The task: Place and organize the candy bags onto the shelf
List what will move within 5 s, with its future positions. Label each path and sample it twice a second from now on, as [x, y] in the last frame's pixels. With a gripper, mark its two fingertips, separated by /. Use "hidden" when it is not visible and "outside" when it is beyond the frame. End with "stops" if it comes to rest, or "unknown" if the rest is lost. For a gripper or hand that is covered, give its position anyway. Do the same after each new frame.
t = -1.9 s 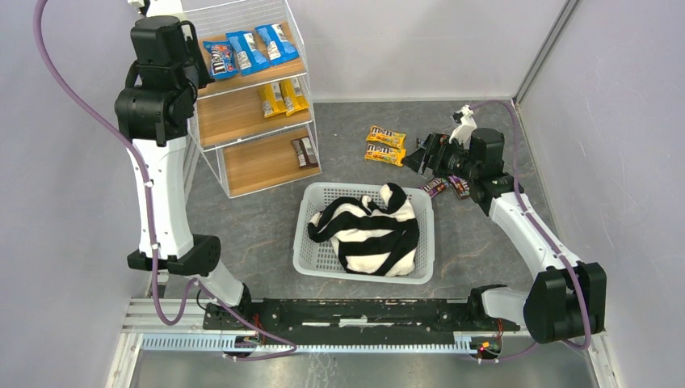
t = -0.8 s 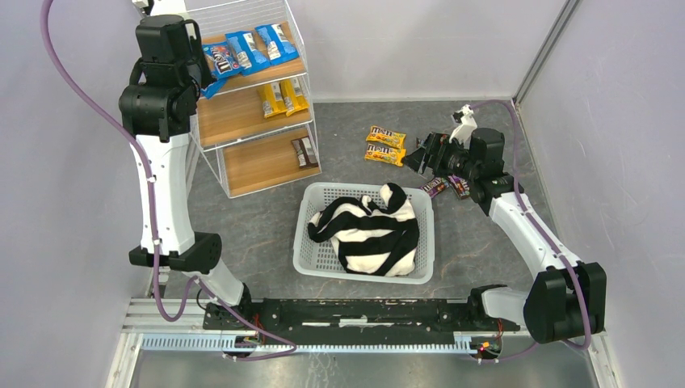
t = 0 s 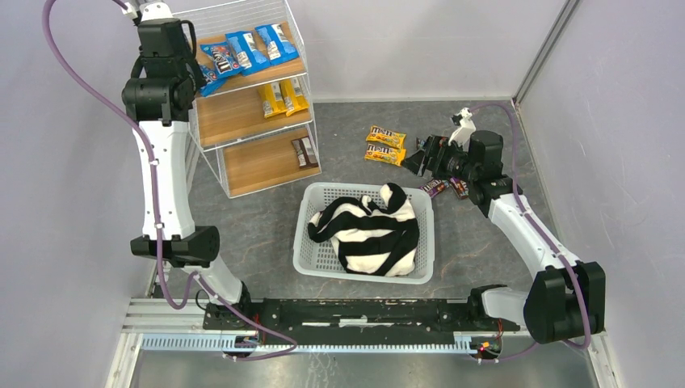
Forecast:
brown and purple candy bag: [458, 182] [458, 182] [458, 182] [458, 182] [458, 182] [458, 182] [457, 183] [454, 185] [449, 187] [447, 185] [446, 164]
robot's left gripper: [175, 79]/[190, 74] [170, 70]/[185, 64] [160, 64]/[191, 51] [219, 101]/[247, 96] [312, 177]/[330, 181] [317, 174]/[339, 177] [322, 173]/[345, 175] [317, 175]/[340, 180] [311, 175]/[335, 180] [310, 174]/[335, 179] [344, 181]/[365, 184]
robot's right gripper: [402, 162]/[421, 163] [402, 162]/[421, 163] [403, 162]/[422, 163] [409, 178]/[432, 177] [408, 159]/[432, 157] [445, 145]/[469, 151] [448, 176]/[470, 182] [444, 183]/[464, 190] [446, 172]/[466, 180] [451, 173]/[463, 178] [448, 150]/[460, 154]

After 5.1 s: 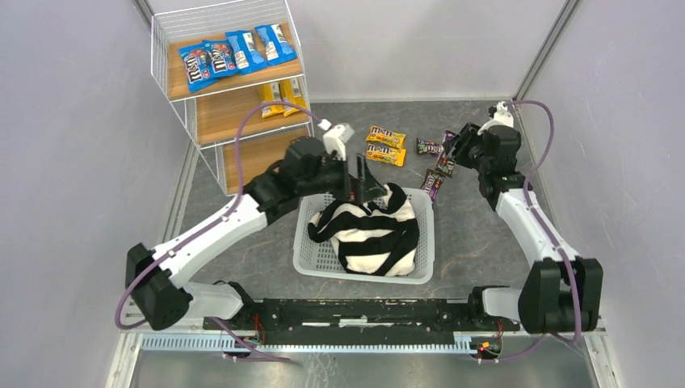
brown and purple candy bag: [446, 156] [426, 167] [420, 171] [412, 170] [368, 162] [295, 163] [277, 174] [280, 162] [281, 161] stops
robot's left gripper: [364, 186]/[386, 191] [397, 178]/[424, 185] [397, 179]/[418, 184] [405, 179]/[408, 180] [366, 175]/[366, 175] [285, 176]/[285, 176] [277, 187]/[277, 187] [281, 169]/[281, 169] stops
robot's right gripper: [444, 143]/[455, 147] [419, 158]/[426, 163] [417, 159]/[420, 167] [419, 157]/[422, 165] [414, 147]/[426, 157] [411, 153]/[425, 160] [409, 159]/[424, 165] [409, 162]/[424, 167] stops

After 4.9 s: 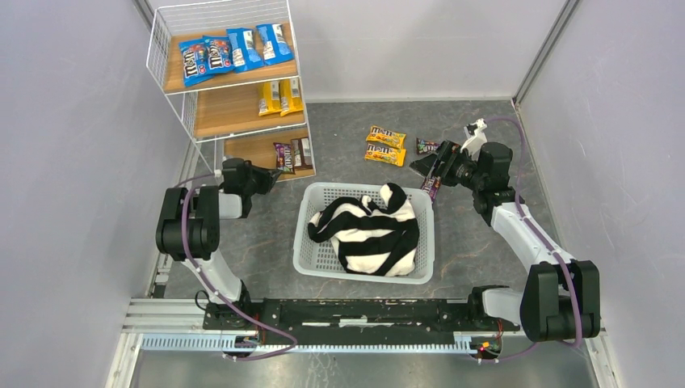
robot's left gripper: [279, 170]/[279, 170] [279, 169]/[279, 165] [277, 177]/[281, 162] [272, 190]/[282, 173] [265, 189]/[280, 174] [261, 175]/[276, 161] [270, 170]/[285, 158] [303, 175]/[320, 166] [305, 170]/[322, 161] [309, 169]/[325, 160] [318, 172]/[335, 164]
robot's right gripper: [412, 164]/[427, 168] [412, 166]/[428, 171] [421, 173]/[444, 178] [424, 171]/[450, 178] [420, 184]/[445, 189] [426, 183]/[441, 186] [435, 174]/[448, 178] [428, 170]/[453, 175] [428, 181]/[443, 182] [433, 172]/[444, 175] [425, 174]/[450, 178]

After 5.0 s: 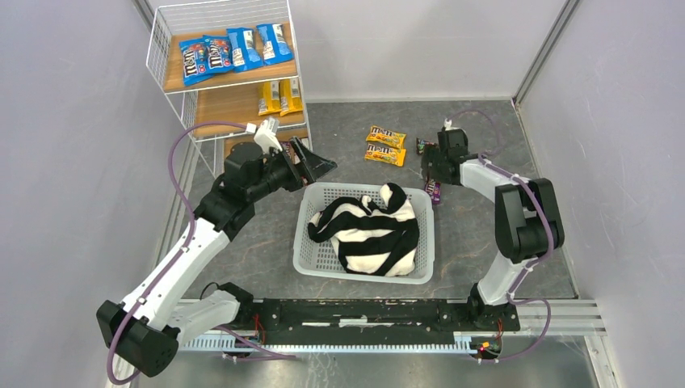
purple candy bag: [432, 189] [433, 185] [435, 181] [415, 154] [388, 143] [369, 137] [346, 143] [292, 157] [260, 171] [261, 169] [263, 163]
robot's left gripper: [318, 171]/[335, 164] [321, 170]/[338, 162] [324, 170]/[342, 163] [348, 167]/[366, 162] [356, 168]/[374, 168] [360, 153]/[371, 154] [355, 155]/[355, 155] [286, 156]/[286, 156] [260, 172]/[260, 172] [257, 165]/[257, 165] [256, 165]/[256, 165]
robot's right gripper: [424, 176]/[449, 179] [430, 182]/[439, 183] [433, 172]/[440, 173] [418, 137]/[424, 139] [378, 132]/[381, 136] [365, 135]/[367, 139] [362, 130]/[371, 143] [384, 131]/[397, 144] [397, 139]/[413, 151] [409, 144]/[425, 155] [419, 146]/[435, 158]

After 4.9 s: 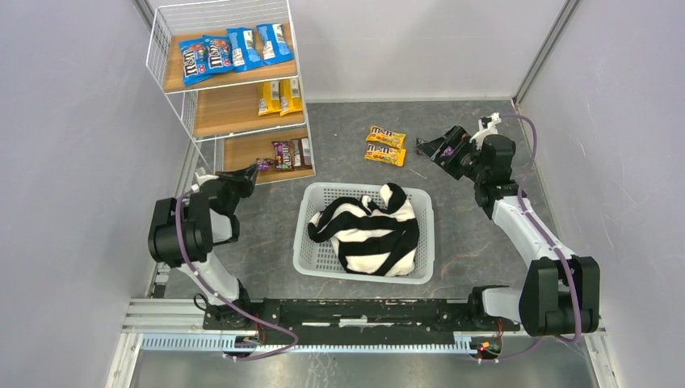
purple candy bag: [436, 149] [436, 149] [436, 149] [436, 149] [436, 149] [435, 149] [435, 148] [430, 138] [396, 141] [362, 165] [356, 171]
robot's left gripper: [256, 165]/[256, 165] [256, 162]/[256, 162] [257, 171]/[257, 163] [252, 185]/[254, 171] [279, 194]/[289, 180] [283, 188]/[295, 178] [286, 181]/[298, 173] [305, 178]/[315, 172] [334, 179]/[342, 173] [333, 183]/[339, 174] [335, 178]/[337, 174]
robot's right gripper: [419, 146]/[434, 158] [422, 147]/[438, 159] [422, 152]/[439, 163] [425, 161]/[444, 172] [439, 152]/[457, 166] [445, 142]/[459, 153] [446, 146]/[448, 149] [445, 143]/[445, 143] [415, 126]/[415, 126] [374, 155]/[374, 155] [368, 159]/[368, 159]

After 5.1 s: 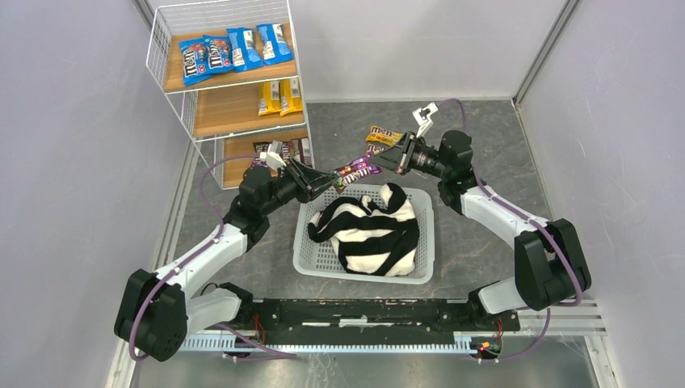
purple candy bag: [355, 171] [318, 171] [275, 169] [242, 168] [231, 169] [240, 163] [242, 157] stops
robot's left gripper: [336, 178]/[337, 176] [313, 168]/[313, 168] [247, 177]/[247, 177] [219, 167]/[219, 167] [225, 169]/[225, 169] [234, 173]/[234, 173] [240, 175]/[238, 168] [239, 183]/[235, 163] [249, 193]/[245, 168] [257, 191]/[259, 166] [267, 182]/[277, 165]
robot's right gripper: [368, 159]/[368, 159] [368, 163]/[377, 164] [381, 157]/[392, 159] [381, 163]/[392, 164] [382, 163]/[394, 165] [387, 166]/[398, 168] [388, 167]/[400, 170] [391, 149]/[409, 152] [397, 148]/[413, 153] [397, 154]/[403, 158] [399, 152]/[399, 152]

